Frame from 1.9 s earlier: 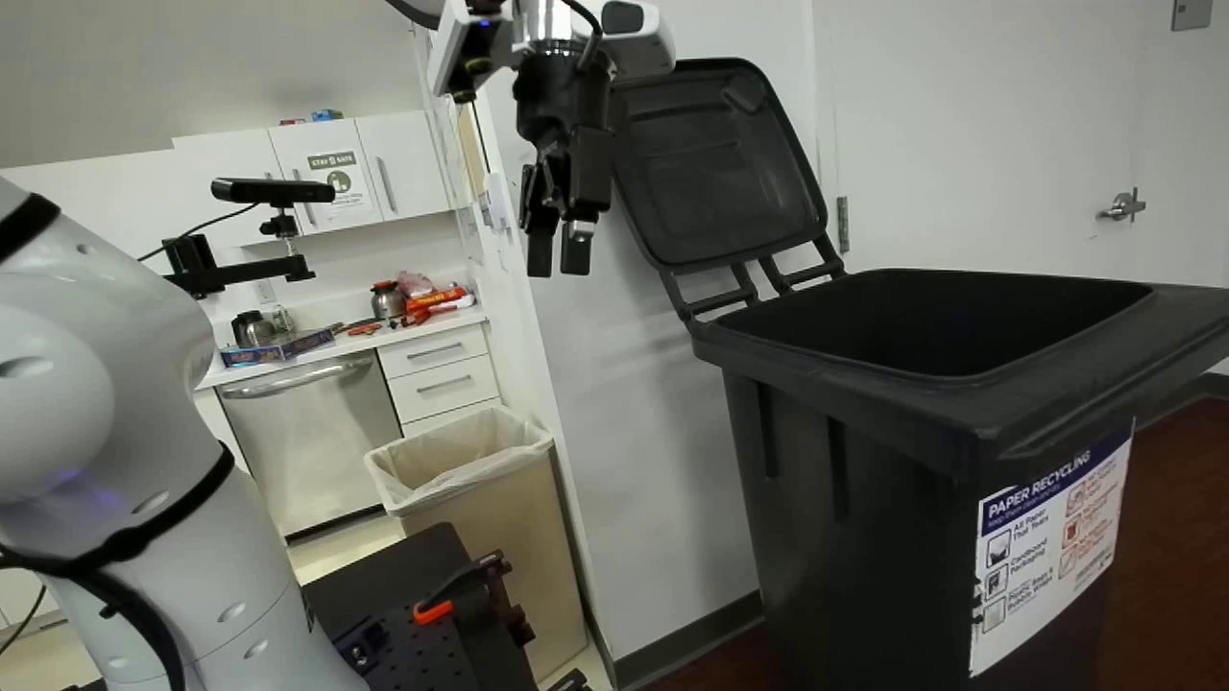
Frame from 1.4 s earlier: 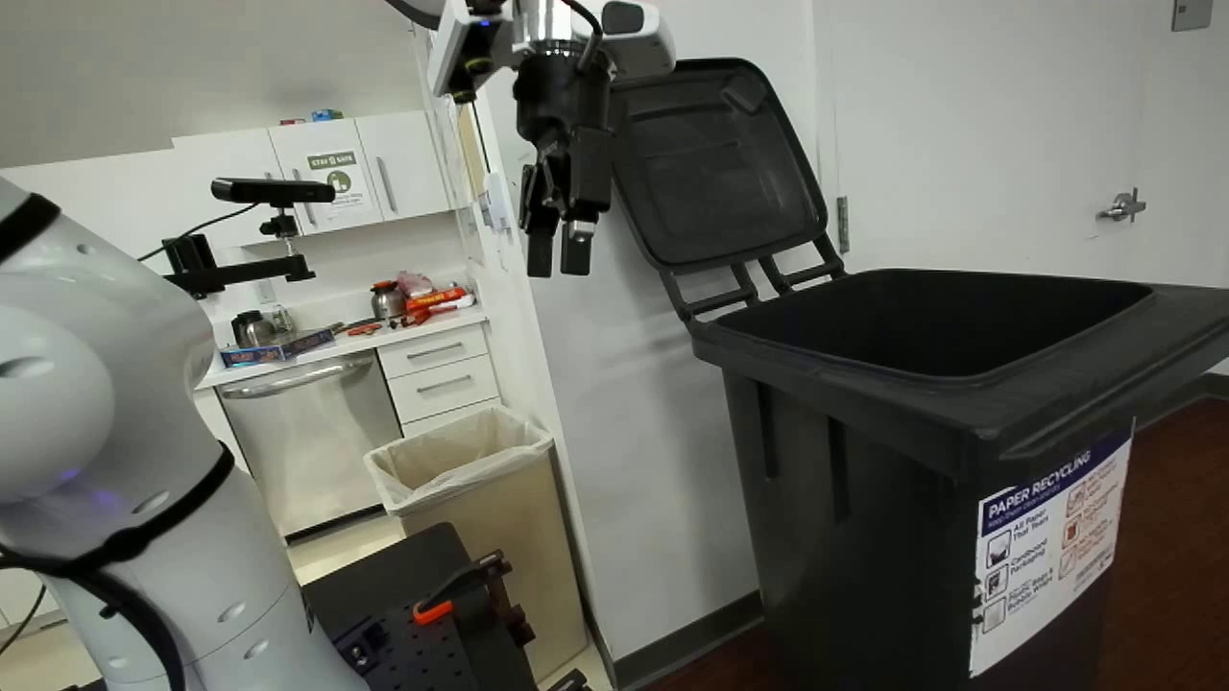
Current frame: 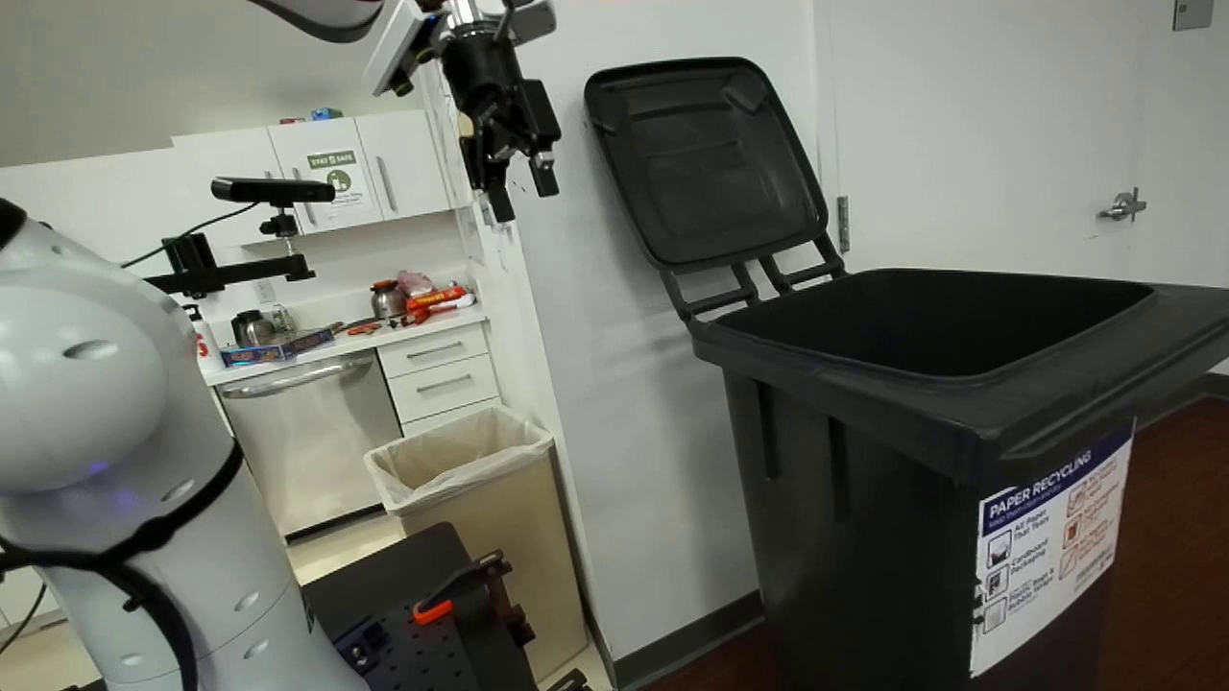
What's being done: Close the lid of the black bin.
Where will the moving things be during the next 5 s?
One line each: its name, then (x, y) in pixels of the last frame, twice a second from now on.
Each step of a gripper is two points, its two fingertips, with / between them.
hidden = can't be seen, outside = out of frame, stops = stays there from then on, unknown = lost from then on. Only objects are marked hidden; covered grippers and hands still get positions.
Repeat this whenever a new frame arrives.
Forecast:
gripper: (553, 197)/(511, 221) (537, 157)/(497, 191) (555, 134)/(513, 172) (586, 73)/(548, 117) (603, 101)/(566, 136) (591, 112)/(553, 142) (582, 104)/(548, 134) (595, 110)/(562, 141) (612, 128)/(580, 155) (606, 139)/(592, 151) (603, 136)/(595, 142)

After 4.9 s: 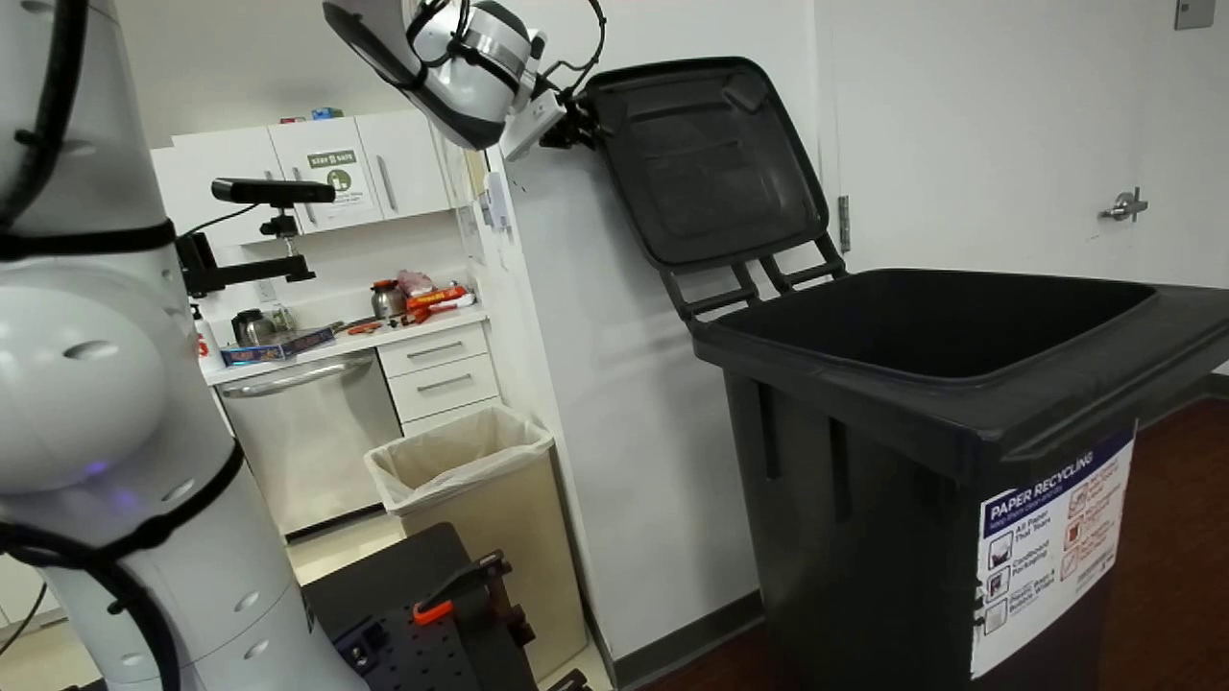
black bin lid: (707, 165) (716, 149) (742, 134) (769, 121) (789, 119) (795, 119) (818, 123) (848, 135) (862, 145) (875, 161) (891, 179)
gripper: (602, 138)/(594, 145) (610, 118)/(603, 124) (640, 92)/(632, 98) (666, 87)/(658, 91) (683, 91)/(674, 94) (691, 94)/(682, 96) (709, 96)/(701, 96) (737, 122)/(730, 116) (747, 137)/(741, 129) (756, 147)/(750, 138) (763, 173)/(759, 163)

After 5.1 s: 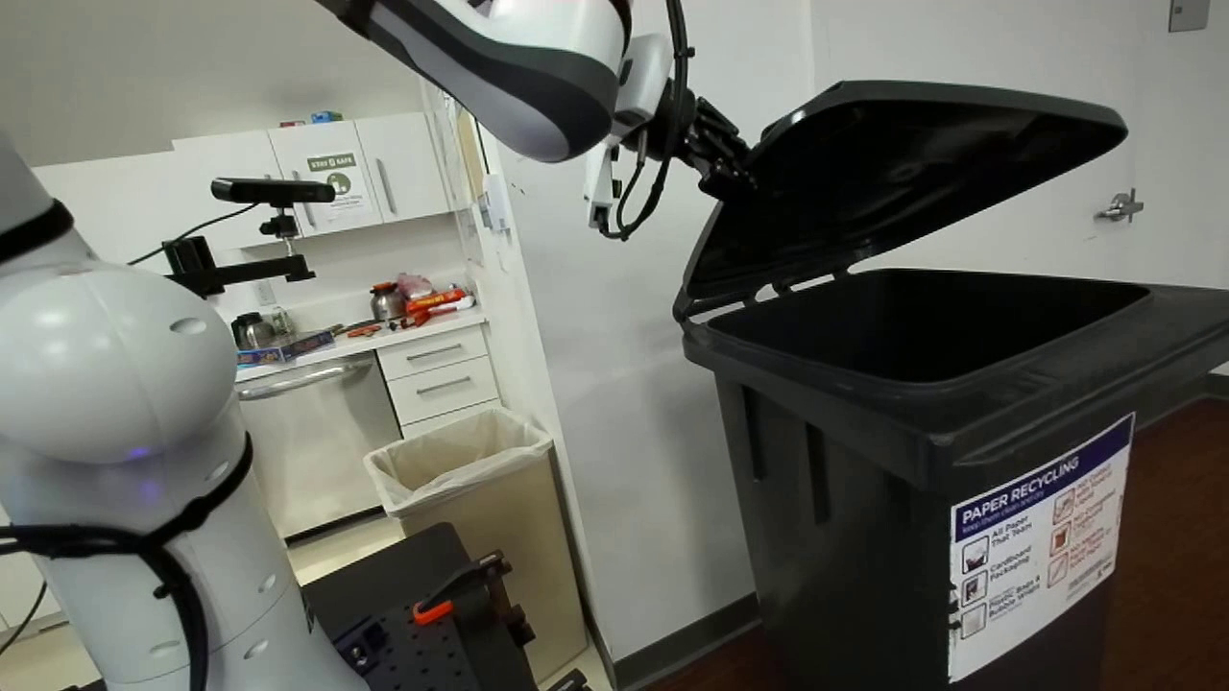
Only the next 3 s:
black bin lid: (895, 184) (921, 236) (948, 288) (966, 323) stops
gripper: (764, 183)/(760, 172) (762, 215)/(761, 202) (772, 295)/(770, 254) (749, 405)/(751, 342) (748, 339)/(735, 283) (703, 371)/(689, 323) (685, 403)/(675, 363)

